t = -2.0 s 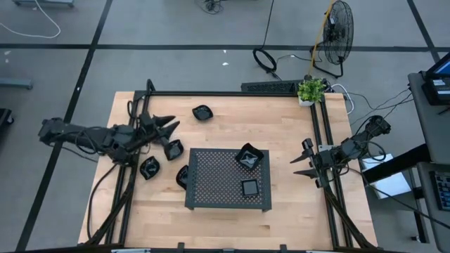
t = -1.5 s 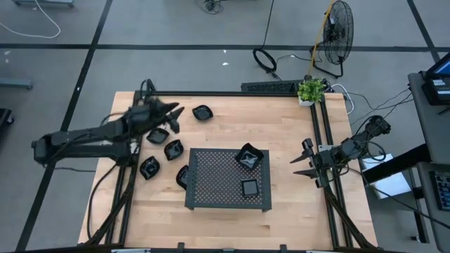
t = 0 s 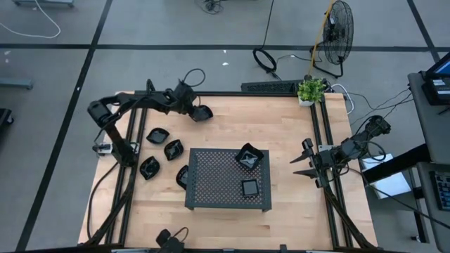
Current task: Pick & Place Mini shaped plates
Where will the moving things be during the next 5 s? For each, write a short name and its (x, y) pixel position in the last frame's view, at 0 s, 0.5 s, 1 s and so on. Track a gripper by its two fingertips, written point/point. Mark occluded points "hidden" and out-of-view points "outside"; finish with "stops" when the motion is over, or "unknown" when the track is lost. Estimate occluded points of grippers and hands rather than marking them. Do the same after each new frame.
black leaf-shaped mini plate: (202, 113) (204, 115) (206, 112) (208, 109) (207, 112) (210, 153) (212, 165) stops
robot's left gripper: (195, 108)/(199, 111) (196, 110)/(200, 113) (198, 111)/(198, 111) (201, 104)/(201, 104) (198, 108)/(198, 108) (202, 144)/(202, 144) (206, 158)/(206, 158) (207, 157)/(207, 157) (207, 154)/(207, 155) (198, 143)/(201, 148) (166, 138)/(173, 141)

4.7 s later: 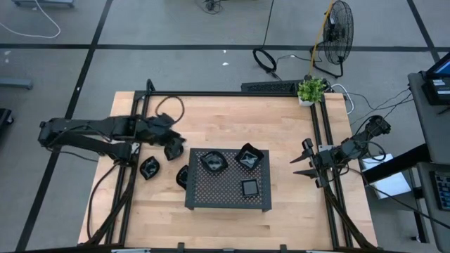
robot's left gripper: (182, 135)/(187, 140) (162, 144)/(169, 146) (160, 151)/(167, 152) (162, 151)/(170, 152) (168, 152)/(175, 153) (168, 150)/(175, 151) (168, 148)/(175, 149) (167, 147)/(175, 149) (168, 148)/(175, 150) (169, 148)/(174, 149) (171, 148)/(172, 148)

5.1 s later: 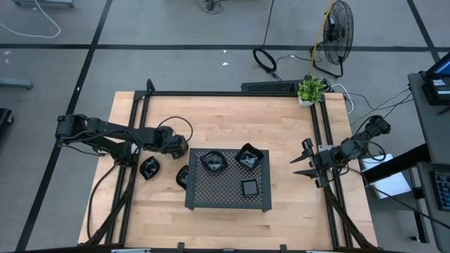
black leaf-shaped mini plate: (179, 149) (181, 143) (183, 126) (195, 141) (208, 155) (213, 161) stops
robot's left gripper: (171, 147)/(172, 147) (174, 139)/(174, 139) (176, 117)/(176, 117) (203, 125)/(203, 126) (214, 146)/(214, 147) (218, 152)/(218, 152) (217, 149)/(217, 150) (217, 149)/(216, 149) (217, 147)/(216, 149) (193, 113)/(194, 115) (155, 121)/(164, 124)

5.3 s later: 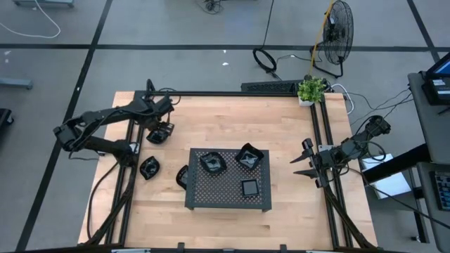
black leaf-shaped mini plate: (157, 136) (157, 136) (157, 136) (158, 138) (162, 144) (166, 144) (171, 143) (172, 141) (173, 139) stops
robot's left gripper: (152, 127)/(161, 131) (152, 133)/(161, 136) (149, 131)/(158, 133) (149, 135)/(158, 137) (153, 140)/(162, 143) (158, 140)/(167, 143) (166, 137)/(174, 140) (170, 133)/(176, 139) (172, 132)/(178, 137) stops

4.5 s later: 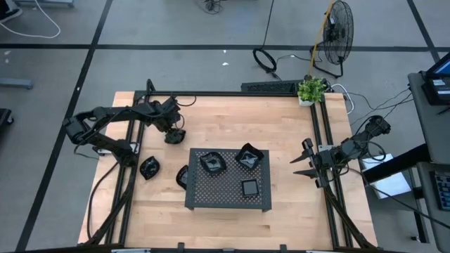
black leaf-shaped mini plate: (174, 136) (175, 136) (176, 136) (179, 127) (191, 117) (203, 142) (212, 162) stops
robot's left gripper: (170, 127)/(175, 134) (172, 130)/(175, 134) (174, 132)/(174, 133) (174, 123)/(174, 123) (184, 104)/(185, 104) (207, 136)/(207, 137) (218, 154)/(218, 154) (215, 151)/(213, 154) (207, 137)/(207, 139) (164, 134)/(171, 139) (149, 160)/(159, 161)

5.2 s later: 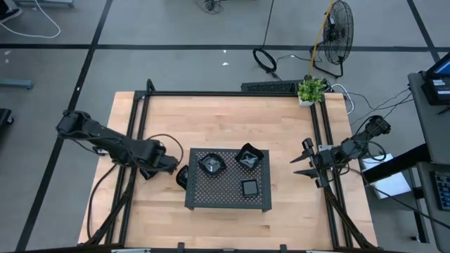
black leaf-shaped mini plate: (149, 167) (149, 167) (158, 168) (161, 166) (162, 163) (162, 163) (163, 162) (165, 159) (166, 158) (166, 158) (169, 149)
robot's left gripper: (147, 163)/(157, 164) (155, 169)/(161, 169) (166, 167)/(171, 168) (168, 157)/(172, 158) (162, 154)/(167, 156) (162, 165)/(162, 165) (163, 160)/(164, 160) (166, 143)/(167, 143) (164, 154)/(165, 154) (168, 161)/(168, 161) (168, 140)/(168, 140)

